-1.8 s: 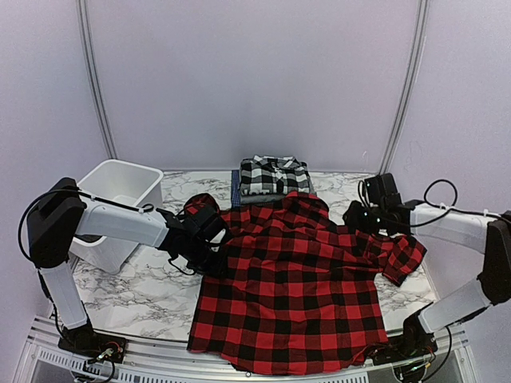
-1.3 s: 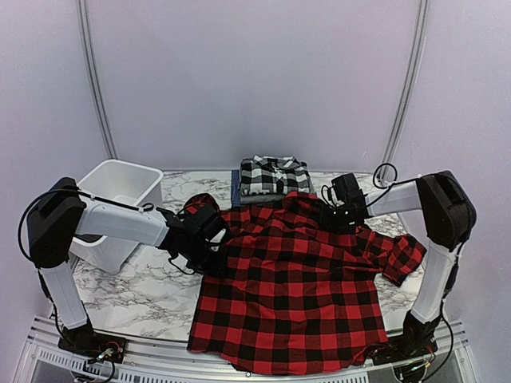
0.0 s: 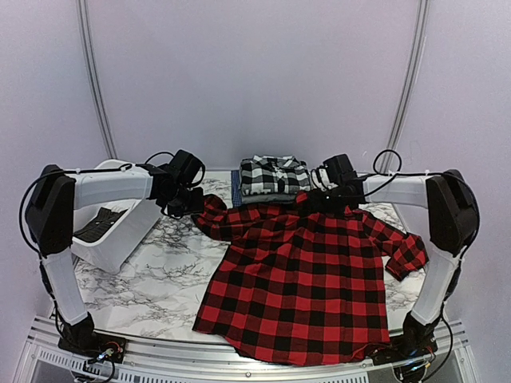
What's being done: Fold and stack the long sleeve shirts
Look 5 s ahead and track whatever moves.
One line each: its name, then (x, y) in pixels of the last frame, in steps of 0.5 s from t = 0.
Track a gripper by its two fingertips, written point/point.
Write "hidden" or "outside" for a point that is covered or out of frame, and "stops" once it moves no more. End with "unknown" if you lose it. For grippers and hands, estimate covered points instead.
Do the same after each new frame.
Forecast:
robot's left gripper: (190, 210)/(203, 208) (213, 212)/(228, 212) (220, 211)/(229, 212) (217, 209)/(217, 209) (230, 138)/(230, 138) (245, 162)/(245, 162) (245, 160)/(245, 160) (244, 163)/(244, 163) (244, 165)/(245, 164) (223, 196)/(233, 185) (189, 308)/(202, 309)
robot's right gripper: (307, 206)/(320, 206) (254, 248)/(268, 243) (241, 273)/(255, 267) (237, 268)/(251, 262) (253, 204)/(273, 202) (253, 198)/(276, 194) (246, 210)/(271, 206) (236, 190)/(258, 189) (252, 178)/(252, 178) (297, 144)/(297, 144) (287, 135)/(287, 135)

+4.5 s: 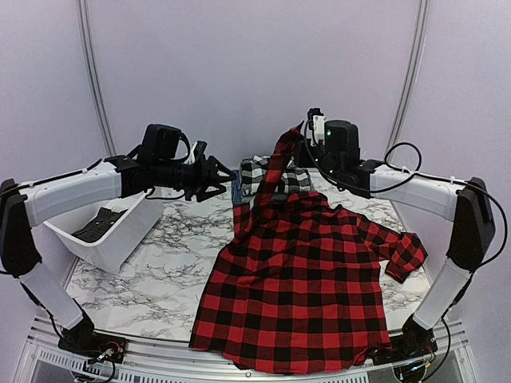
red and black plaid shirt: (299, 281) (299, 281) (299, 281) (299, 281) (300, 279) (309, 275) (318, 278) (319, 283) stops
robot's left gripper: (226, 190)/(236, 179) (190, 304)/(203, 304) (189, 338)/(198, 340) (191, 346)/(194, 346) (199, 341)/(199, 341) (222, 344)/(222, 344) (275, 356)/(275, 356) (274, 327)/(286, 334) (249, 214)/(261, 212) (257, 214)/(267, 211) (269, 199)/(269, 199)
robot's right gripper: (295, 146)/(295, 146) (287, 134)/(287, 134) (284, 138)/(284, 138) (284, 137)/(284, 137) (286, 118)/(286, 118) (294, 107)/(294, 107) (335, 133)/(335, 133) (339, 186)/(339, 186) (324, 215)/(324, 215) (321, 227)/(321, 227) (321, 242)/(321, 242)

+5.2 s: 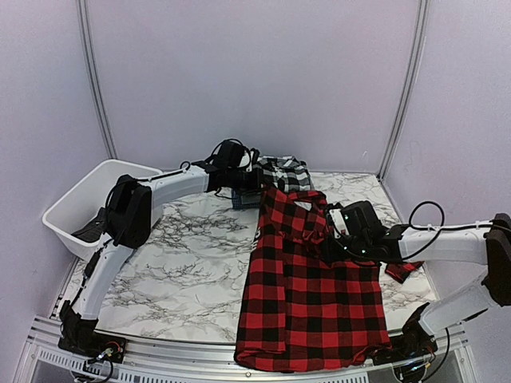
robot's left gripper: (267, 187)/(267, 187) (267, 194)/(268, 194) (257, 201)/(271, 197) (251, 192)/(263, 188) (261, 263)/(272, 267) (268, 326)/(281, 338) (278, 333)/(290, 344) (280, 338)/(280, 338) (284, 339)/(284, 339) (279, 347)/(281, 350) (259, 306)/(276, 317)
robot's right gripper: (320, 247)/(320, 247) (335, 226)/(335, 226) (372, 177)/(372, 177) (385, 174)/(385, 174) (379, 188)/(379, 188) (371, 193)/(371, 193) (365, 194)/(365, 194) (364, 194)/(364, 194) (367, 186)/(367, 186) (369, 182)/(369, 182) (336, 196)/(336, 196)

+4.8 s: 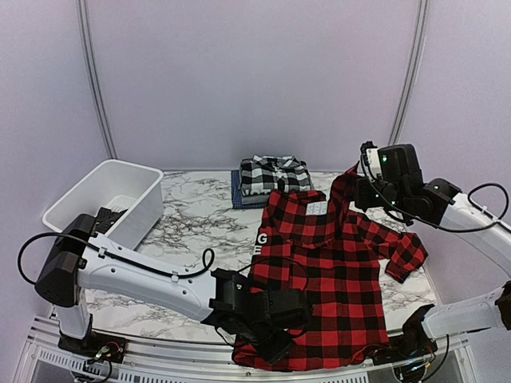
robot's left gripper: (272, 338)/(286, 353) (226, 276)/(245, 279) (219, 279)/(237, 280) (220, 281)/(238, 282) (227, 269)/(244, 269) (244, 238)/(256, 237) (241, 227)/(252, 225) (248, 212)/(260, 210) (252, 213)/(264, 211) (247, 221)/(258, 220) (245, 225)/(257, 224)
robot's right gripper: (357, 187)/(357, 187) (302, 233)/(302, 233) (290, 290)/(290, 290) (283, 313)/(290, 302) (291, 249)/(305, 242) (310, 196)/(318, 197) (319, 182)/(326, 184) (311, 182)/(321, 185) (271, 188)/(282, 186) (275, 195)/(278, 195) (282, 186)/(282, 186)

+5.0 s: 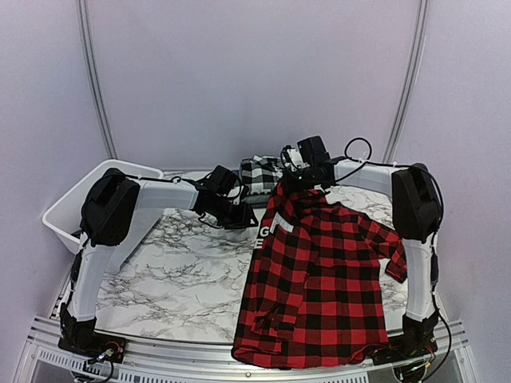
red and black plaid shirt: (317, 282) (317, 282) (317, 282) (317, 282) (317, 282) (317, 282) (317, 282) (314, 281) (309, 278) (294, 270) (288, 266)
robot's left gripper: (245, 226)/(257, 225) (244, 232)/(255, 230) (249, 239)/(263, 237) (230, 254)/(245, 252) (229, 303)/(243, 305) (230, 317)/(244, 319) (233, 323)/(239, 323) (238, 335)/(241, 336) (218, 301)/(218, 301) (197, 245)/(197, 245) (180, 226)/(194, 227)
robot's right gripper: (282, 185)/(282, 185) (281, 185)/(291, 184) (286, 231)/(289, 231) (286, 241)/(293, 240) (301, 195)/(312, 195) (315, 199)/(329, 199) (316, 197)/(320, 198) (321, 199)/(322, 199) (335, 200)/(335, 200) (356, 241)/(356, 241) (352, 210)/(364, 216)

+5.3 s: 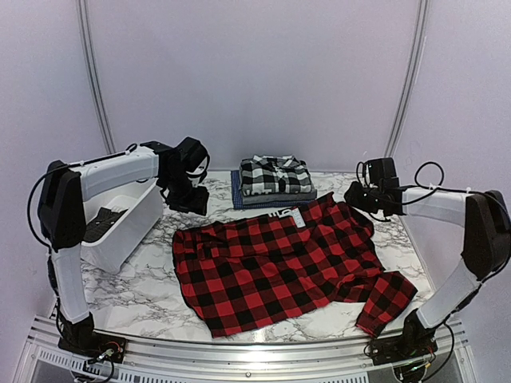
red and black plaid shirt: (287, 266) (287, 266) (294, 268) (300, 270) (297, 270) (295, 269) (294, 268) (293, 268) (291, 266) stops
robot's left gripper: (189, 212)/(206, 214) (225, 271)/(234, 273) (215, 302)/(222, 304) (209, 303)/(217, 305) (200, 296)/(207, 297) (197, 293)/(205, 295) (203, 268)/(211, 270) (215, 238)/(222, 238) (207, 231)/(214, 231) (196, 233)/(208, 233) (179, 307)/(192, 311)
robot's right gripper: (345, 195)/(354, 199) (337, 215)/(339, 216) (358, 215)/(362, 218) (340, 196)/(344, 197) (322, 218)/(323, 218) (335, 212)/(339, 213) (343, 216)/(347, 217) (330, 205)/(336, 207) (294, 241)/(301, 240) (300, 228)/(311, 228) (323, 257)/(337, 255)

